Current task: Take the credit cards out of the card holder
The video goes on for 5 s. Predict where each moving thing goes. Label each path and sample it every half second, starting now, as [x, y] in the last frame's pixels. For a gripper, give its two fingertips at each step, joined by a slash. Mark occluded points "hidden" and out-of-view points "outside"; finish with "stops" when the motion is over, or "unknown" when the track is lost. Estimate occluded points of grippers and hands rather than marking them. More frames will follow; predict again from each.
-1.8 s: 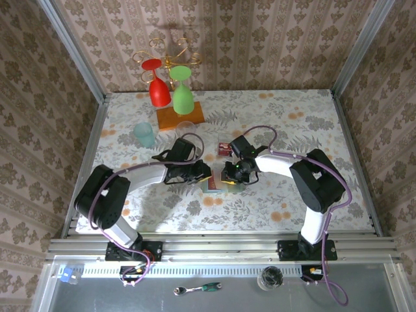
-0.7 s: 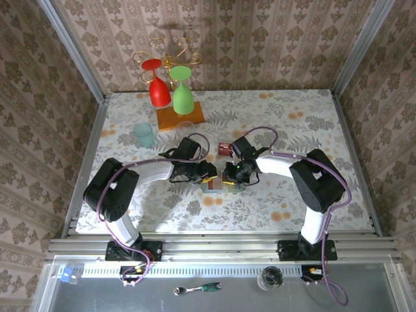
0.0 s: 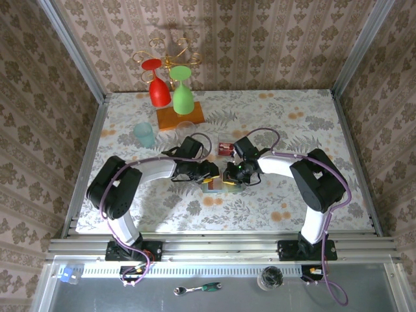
robot's left gripper: [212, 178]/[218, 175] [214, 179]/[221, 176] [216, 178]/[221, 175] [223, 173]/[229, 170] [230, 172]/[236, 170] [228, 174]/[234, 171] [216, 172]/[222, 170] [208, 177]/[211, 176] [208, 177]/[209, 176] stops
robot's right gripper: [225, 181]/[226, 181] [225, 180]/[226, 181] [226, 177]/[229, 179] [236, 170]/[239, 171] [240, 170]/[244, 172] [240, 171]/[243, 172] [229, 172]/[232, 173] [221, 175]/[224, 176] [218, 174]/[222, 175] stops

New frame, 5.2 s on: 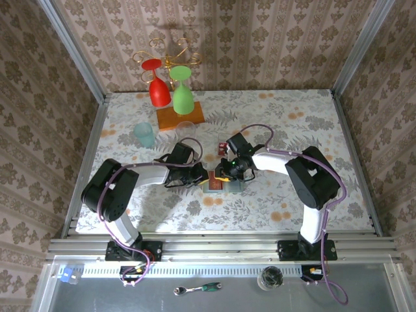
red credit card: [216, 180] [218, 180] [219, 180] [220, 180] [220, 180] [220, 180] [220, 180] [220, 180] [220, 179] [223, 178] [228, 176]
robot's right gripper: [216, 177]/[220, 178] [218, 177]/[222, 178] [219, 176]/[224, 177] [223, 177]/[228, 178] [223, 177]/[227, 178] [223, 178]/[228, 179] [222, 178]/[227, 179] [222, 178]/[225, 179] [222, 177]/[224, 178] [228, 175]/[229, 175] [232, 174]/[233, 174]

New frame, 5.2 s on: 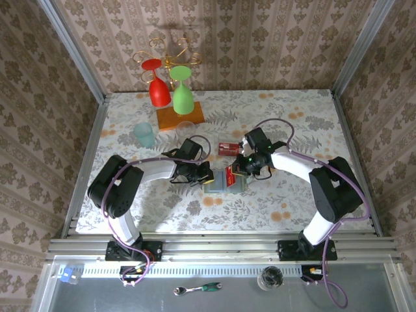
red credit card: [230, 175] [234, 164] [237, 151] [236, 145] [232, 144] [230, 145] [229, 148] stops
robot's left gripper: [213, 179]/[213, 179] [213, 177]/[213, 177] [211, 179]/[211, 179] [210, 179]/[210, 179] [209, 178]/[209, 178] [208, 177]/[208, 177] [207, 175]/[207, 175] [204, 178]/[204, 178] [203, 180]/[203, 180] stops
robot's right gripper: [233, 171]/[233, 171] [239, 161]/[239, 161] [239, 147]/[239, 147] [235, 142]/[235, 142] [231, 137]/[231, 137] [230, 142]/[230, 141] [230, 142]/[231, 139] [223, 149]/[225, 148] [218, 154]/[218, 154] [219, 167]/[221, 167] [215, 176]/[218, 176]

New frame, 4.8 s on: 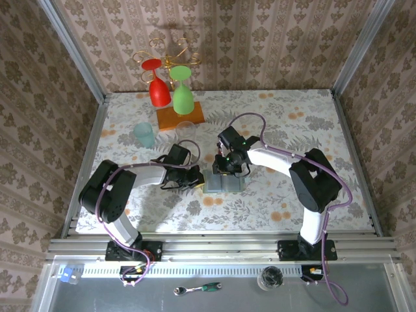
robot's left gripper: [204, 183]/[204, 182] [204, 182]/[204, 182] [204, 183]/[204, 183] [204, 183]/[204, 183] [204, 183]/[204, 183] [204, 182]/[204, 182] [209, 176]/[211, 175] [213, 181]/[216, 179] [216, 178]/[218, 177] [221, 174]/[223, 173] [228, 174]/[230, 173]
robot's right gripper: [215, 173]/[219, 173] [213, 177]/[217, 177] [212, 178]/[217, 179] [215, 178]/[220, 179] [219, 179]/[225, 180] [221, 179]/[226, 180] [222, 179]/[225, 180] [223, 179]/[225, 180] [223, 179]/[225, 180] [230, 172]/[233, 173] [237, 172]/[240, 173]

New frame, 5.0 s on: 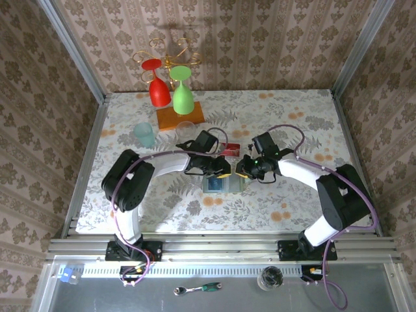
robot's left gripper: [228, 174]/[230, 173] [229, 175]/[232, 174] [231, 171]/[234, 169] [220, 175]/[224, 173] [207, 177]/[210, 176] stops
robot's right gripper: [237, 172]/[239, 173] [238, 172]/[240, 173] [237, 170]/[240, 171] [234, 170]/[237, 172] [220, 172]/[223, 173] [219, 175]/[222, 176] [219, 177]/[222, 178] [219, 177]/[221, 178] [218, 178]/[221, 179] [219, 178]/[223, 179] [219, 175]/[223, 176]

